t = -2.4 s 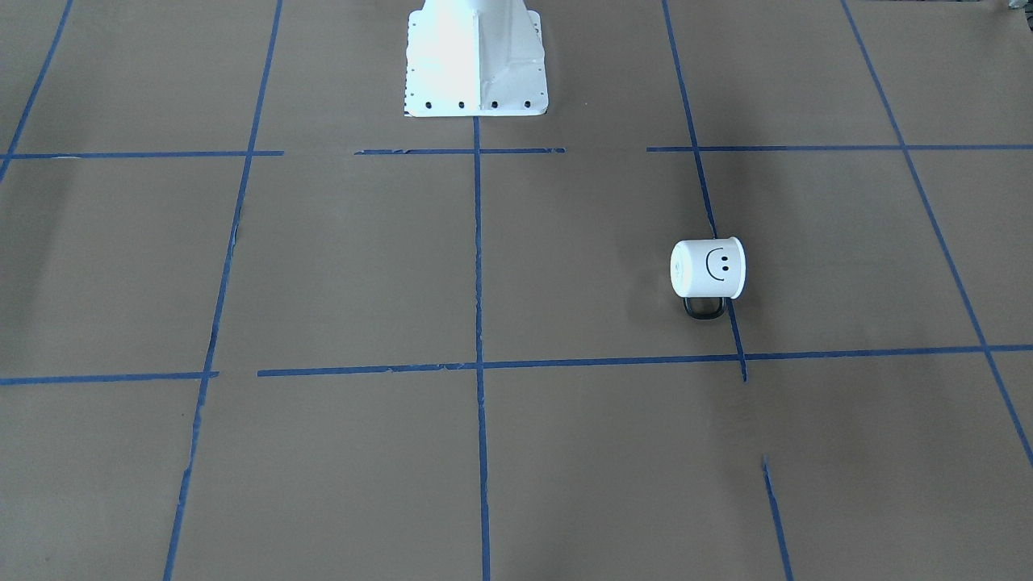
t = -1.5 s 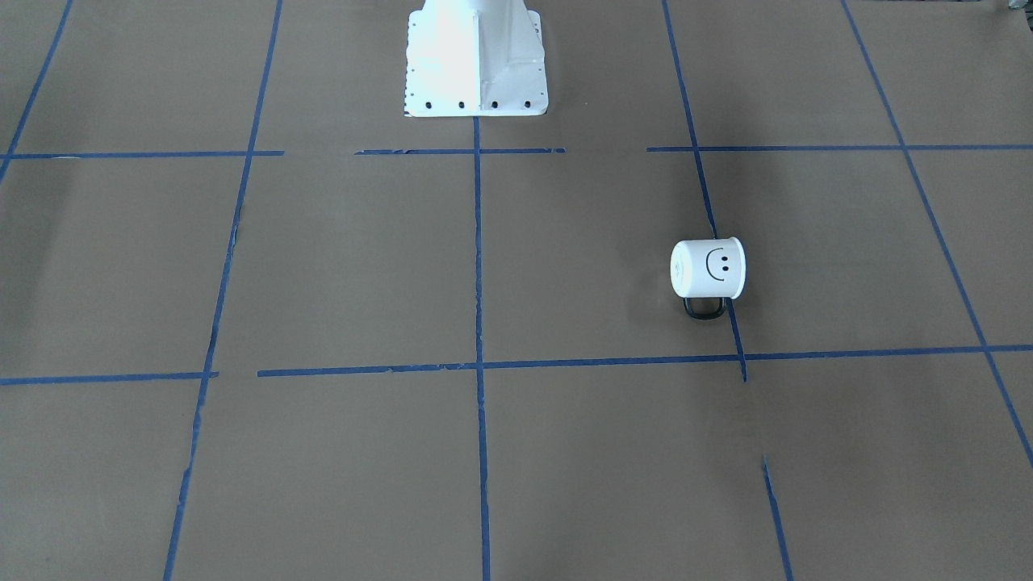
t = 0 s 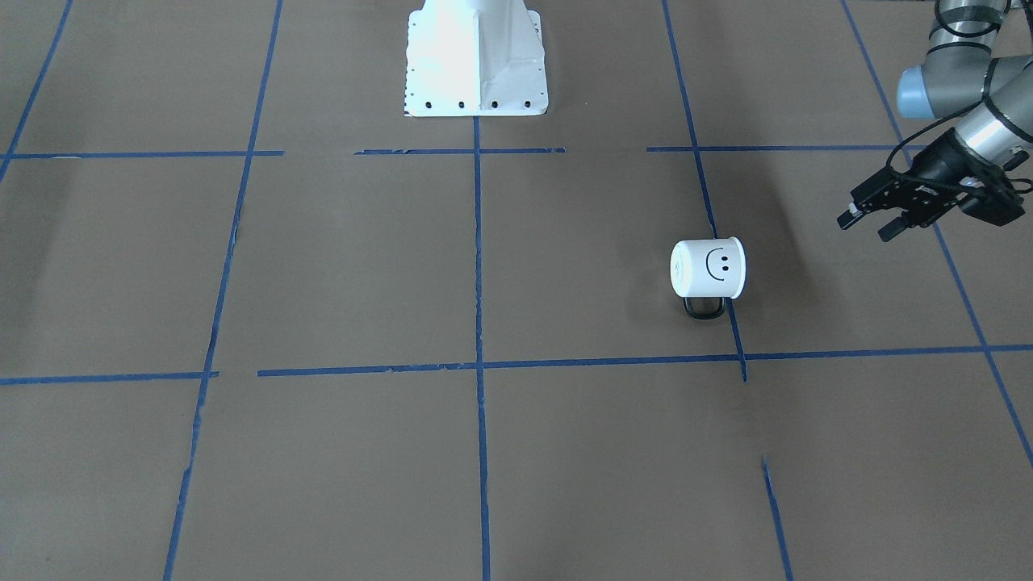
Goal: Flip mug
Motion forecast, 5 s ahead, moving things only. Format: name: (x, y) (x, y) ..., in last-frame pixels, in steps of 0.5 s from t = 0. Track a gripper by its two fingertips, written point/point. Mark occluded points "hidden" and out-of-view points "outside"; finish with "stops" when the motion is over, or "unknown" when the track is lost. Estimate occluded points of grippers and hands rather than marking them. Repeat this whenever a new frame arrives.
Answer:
white smiley mug: (707, 271) (707, 271) (707, 271) (707, 271) (707, 271) (707, 271) (706, 267) (678, 275) (632, 292) (586, 308) (545, 301)
robot's left gripper: (882, 238)/(843, 226) (808, 258)/(781, 253) (785, 261)/(768, 244) (735, 264)/(727, 245) (724, 266)/(717, 245) (724, 266)/(719, 243) (715, 265)/(711, 250) (704, 256)/(704, 255) (668, 266)/(668, 265) (568, 306)/(566, 306) (480, 310)/(477, 311)

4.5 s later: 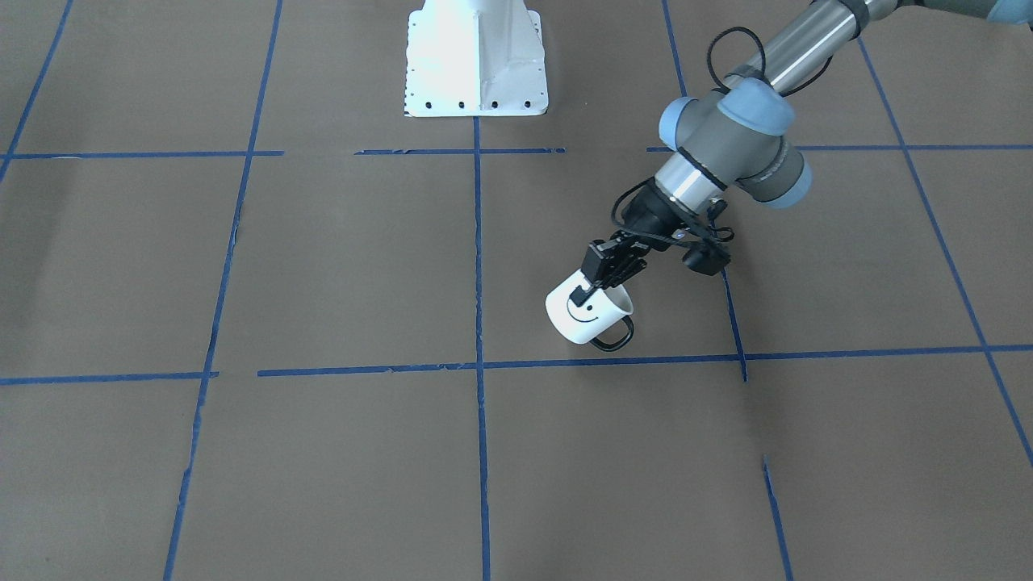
white smiley mug: (589, 308) (549, 301) (508, 294) (487, 287) (486, 279) stops
robot's left gripper: (576, 305)/(574, 305) (486, 310)/(483, 310) (454, 312)/(451, 313) (459, 297)/(456, 298) (456, 290)/(453, 291) (461, 290)/(458, 291) (471, 280)/(443, 289) (526, 242)/(464, 257) (655, 227)/(584, 233) (900, 213)/(818, 210) outside

